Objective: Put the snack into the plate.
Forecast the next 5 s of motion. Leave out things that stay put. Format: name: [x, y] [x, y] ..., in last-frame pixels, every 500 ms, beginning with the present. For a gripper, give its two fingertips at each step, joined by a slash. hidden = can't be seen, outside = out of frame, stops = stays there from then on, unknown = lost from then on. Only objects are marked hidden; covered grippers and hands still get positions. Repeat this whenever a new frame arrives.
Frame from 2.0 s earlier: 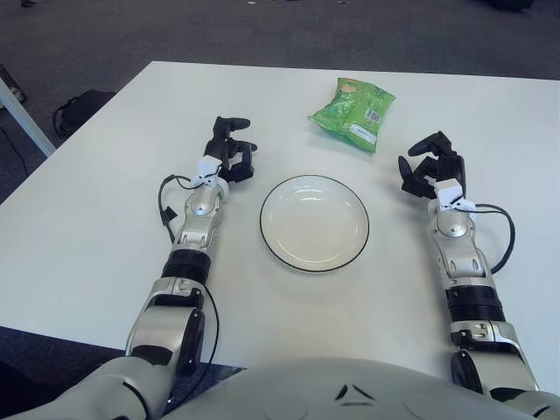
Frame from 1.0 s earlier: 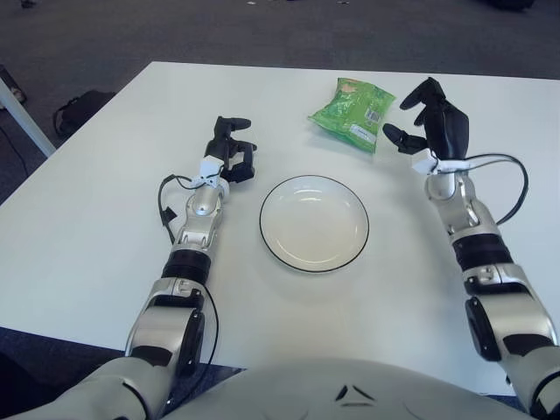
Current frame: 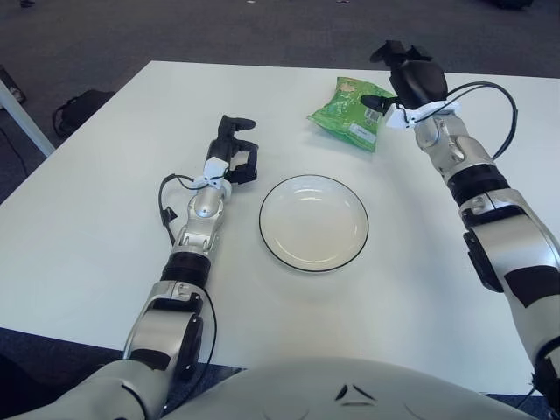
green snack bag: [354, 114] [354, 114] [355, 113] [356, 111] [356, 114] [360, 129] [370, 147] [375, 156] stops
left gripper: [254, 145]/[255, 124] [260, 150]/[260, 129] [264, 152]/[262, 131] [266, 150]/[262, 137] [267, 151]/[261, 138] [267, 152]/[261, 139] [267, 153]/[261, 141] [267, 154]/[262, 142] [269, 155]/[263, 141] [272, 154]/[267, 140] [274, 154]/[269, 140]
right gripper: [361, 99]/[370, 60] [351, 99]/[354, 66] [348, 112]/[348, 88] [353, 127]/[353, 106] [360, 132]/[355, 110] [377, 154]/[360, 126] [398, 179]/[372, 145] [408, 182]/[383, 143] [415, 168]/[394, 123] [416, 158]/[397, 106] [416, 158]/[386, 103]

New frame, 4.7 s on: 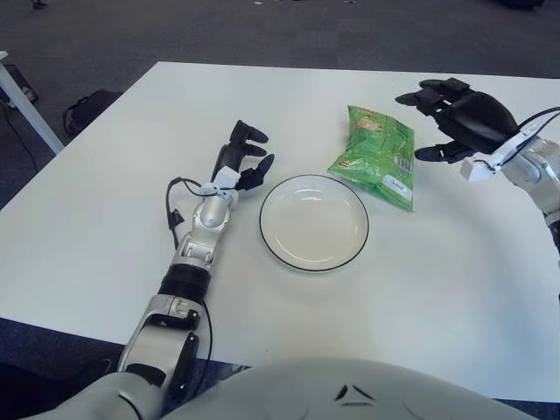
green snack bag: [375, 157] [375, 157] [375, 157] [373, 158] [371, 160] [358, 157] [354, 155] [363, 150] [363, 138] [354, 125] [334, 128]
right gripper: [415, 154]/[396, 99] [416, 160]/[380, 106] [416, 166]/[365, 113] [410, 171]/[355, 125] [404, 176]/[344, 137] [388, 182]/[330, 141] [376, 179]/[335, 142] [379, 169]/[350, 134] [378, 155]/[361, 114] [369, 144]/[358, 94] [355, 151]/[337, 91]

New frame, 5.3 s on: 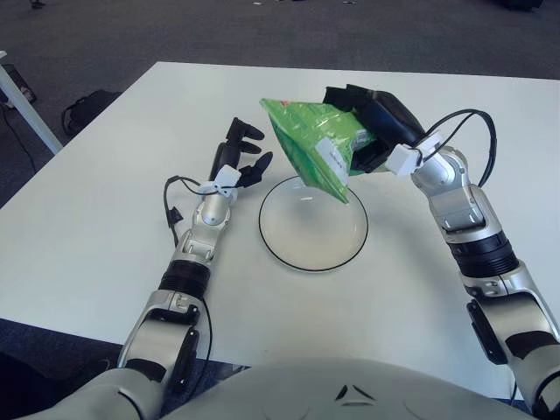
green snack bag: [323, 145] [319, 180] [323, 203] [326, 209] stops
right gripper: [351, 165]/[325, 104] [349, 195]/[313, 142] [351, 214]/[299, 159] [354, 219]/[291, 155] [369, 209]/[300, 138] [392, 187]/[328, 111] [408, 170]/[362, 88] [406, 145]/[399, 67] [410, 107]/[417, 76] [430, 118]/[432, 115] [409, 140]/[414, 137]

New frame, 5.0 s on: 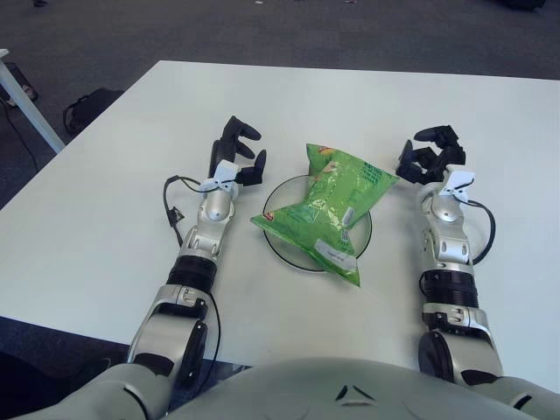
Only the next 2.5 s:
right gripper: [409, 140]/[414, 137] [404, 150]/[409, 145] [401, 155]/[405, 146] [403, 156]/[408, 151] [408, 156]/[411, 153] [411, 157]/[414, 155]

